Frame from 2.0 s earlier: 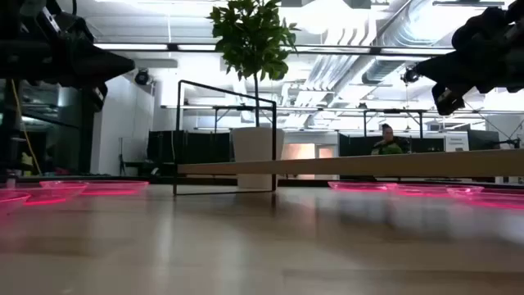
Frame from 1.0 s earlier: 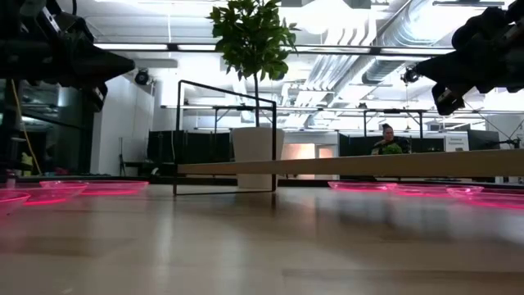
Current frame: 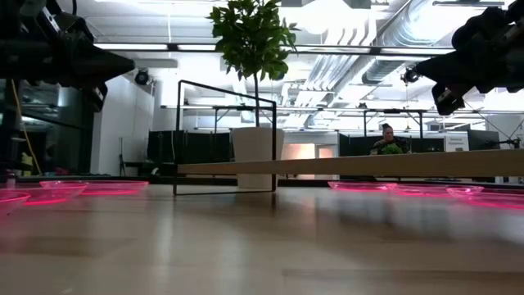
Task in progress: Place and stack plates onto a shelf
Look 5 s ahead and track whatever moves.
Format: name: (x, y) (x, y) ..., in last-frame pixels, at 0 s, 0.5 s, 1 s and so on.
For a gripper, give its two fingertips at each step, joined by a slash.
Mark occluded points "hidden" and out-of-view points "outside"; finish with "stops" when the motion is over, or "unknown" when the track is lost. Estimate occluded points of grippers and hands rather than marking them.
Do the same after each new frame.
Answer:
pink translucent plate: (363, 186) (363, 186) (363, 186) (363, 186) (363, 186) (363, 186) (362, 186) (359, 186) (358, 162) (361, 134) (320, 110)
robot's right gripper: (418, 69)/(418, 69) (418, 69)/(418, 69) (416, 44)/(416, 44) (361, 77)/(361, 78) (390, 156)/(404, 160) (390, 174)/(403, 179) (385, 184)/(399, 189) (392, 190)/(393, 191) (385, 151)/(385, 151) (386, 122)/(386, 122) (351, 107)/(351, 107)

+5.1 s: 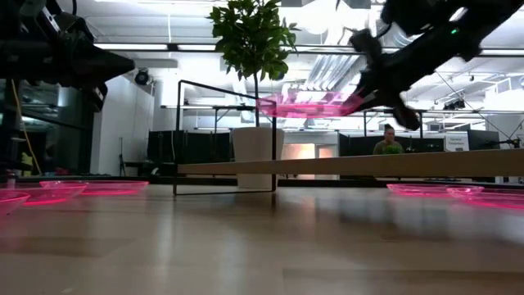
pink translucent plate: (309, 105) (271, 147) (271, 153) (266, 156) stops
pink translucent plate: (97, 188) (97, 188) (97, 188) (97, 188) (97, 188) (97, 188) (97, 188) (97, 188) (97, 188) (96, 188) (117, 188)
pink translucent plate: (33, 195) (33, 195) (33, 195) (33, 195) (33, 195) (33, 195) (33, 195) (33, 195) (33, 195) (24, 195) (15, 195)
robot's left gripper: (134, 66)/(134, 66) (134, 67)/(134, 67) (134, 67)/(134, 66) (134, 66)/(134, 66) (135, 57)/(135, 57) (143, 44)/(143, 41) (145, 113)/(155, 103) (130, 166)/(138, 162) (132, 182)/(133, 179) (126, 188)/(127, 185) (131, 168)/(131, 168)
robot's right gripper: (340, 113)/(340, 113) (312, 148)/(312, 148) (311, 152)/(312, 152) (297, 136)/(308, 150) (337, 102)/(347, 115) (352, 63)/(360, 76) (350, 70)/(359, 82) stops

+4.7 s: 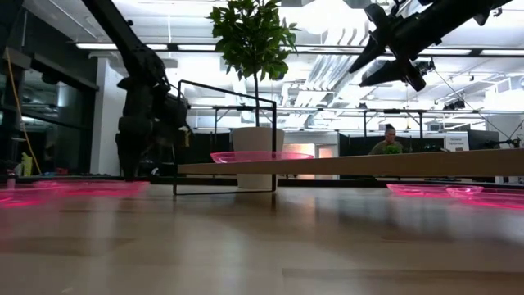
pink translucent plate: (95, 188) (131, 188) (131, 188) (131, 188) (136, 180) (149, 162) (166, 101) (205, 27) (260, 29) (291, 93) (262, 109)
robot's left gripper: (126, 182)/(126, 181) (136, 157)/(136, 157) (137, 173)/(140, 171) (129, 186)/(134, 184) (130, 184)/(130, 184) (133, 151)/(133, 151) (138, 94)/(138, 94) (172, 16)/(172, 16) (241, 8)/(241, 8) (235, 87)/(235, 87) (217, 98)/(217, 98)
robot's right gripper: (351, 72)/(360, 84) (351, 73)/(360, 85) (352, 73)/(360, 85) (351, 73)/(360, 85) (352, 74)/(361, 85) (352, 74)/(361, 85) (353, 75)/(362, 86) (352, 74)/(361, 86) (352, 74)/(361, 86) (357, 82)/(367, 93) (358, 83)/(367, 93)

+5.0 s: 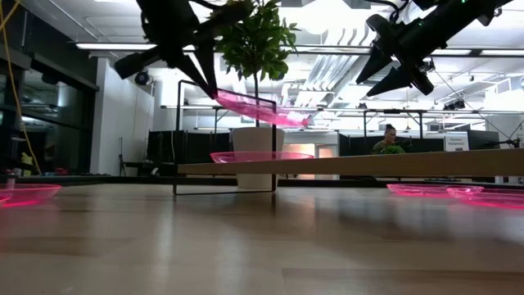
pink translucent plate: (262, 157) (265, 157) (294, 156) (310, 154) stops
pink translucent plate: (262, 109) (269, 141) (292, 143) (309, 142) (311, 145) (312, 151) stops
robot's left gripper: (217, 98)/(217, 98) (222, 132)/(222, 132) (239, 136)/(239, 136) (249, 136)/(249, 136) (251, 136)/(254, 134) (244, 141)/(261, 132) (239, 65)/(250, 54) (225, 5)/outside (228, 12)/outside (216, 15)/(219, 2) (216, 18)/(220, 5)
robot's right gripper: (358, 83)/(367, 93) (358, 83)/(367, 93) (358, 83)/(368, 93) (358, 83)/(368, 93) (358, 83)/(368, 93) (359, 84)/(369, 93) (354, 78)/(363, 89) (349, 68)/(357, 81) (348, 66)/(356, 81) (348, 65)/(356, 80) (393, 124)/(409, 132)

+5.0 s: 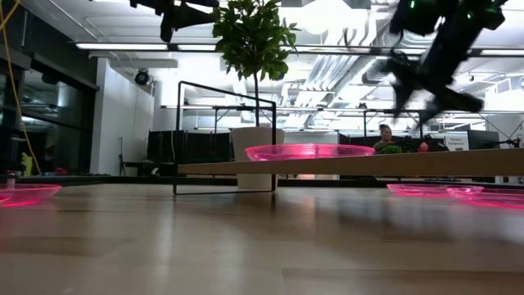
pink translucent plate: (435, 190) (435, 190) (435, 190) (434, 190) (424, 190) (409, 189) (391, 184) (387, 141) (344, 95) (328, 104) (319, 127)
robot's left gripper: (216, 18)/(220, 5) (217, 18)/(220, 6) (217, 18)/(220, 5) (217, 18)/(220, 5) (217, 18)/(220, 5) (216, 19)/(220, 7) (216, 15)/(220, 4) (218, 0)/outside outside stops
robot's right gripper: (393, 124)/(409, 132) (454, 163)/(476, 162) (457, 168)/(480, 167) (472, 183)/(496, 180) (449, 192)/(471, 192) (431, 191)/(449, 192) (429, 175)/(429, 175) (417, 127)/(417, 127) (368, 83)/(368, 83) (333, 119)/(333, 119) (337, 129)/(337, 129)

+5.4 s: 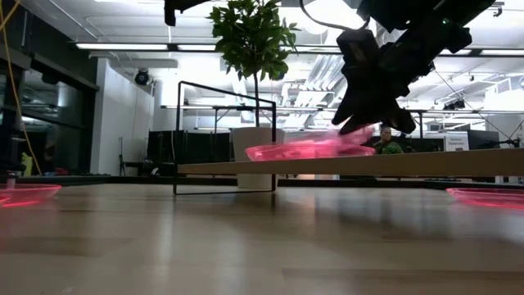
pink translucent plate: (13, 194) (13, 194) (13, 194) (13, 194) (13, 194) (13, 194) (13, 194) (11, 193) (30, 188) (59, 131) (223, 39)
robot's left gripper: outside outside outside outside (80, 131)/(59, 125) (57, 176)/(70, 175) (58, 175)/(77, 175) (42, 203)/(64, 204) (70, 185)/(71, 185) (93, 83)/(93, 83) outside
robot's right gripper: (336, 124)/(341, 131) (338, 106)/(350, 124) (331, 49)/(338, 69) (330, 47)/(338, 67) (331, 51)/(339, 71) (334, 57)/(342, 76) (337, 64)/(346, 82) (337, 65)/(346, 83) (338, 66)/(347, 83) (338, 67)/(347, 84) (338, 71)/(348, 87)

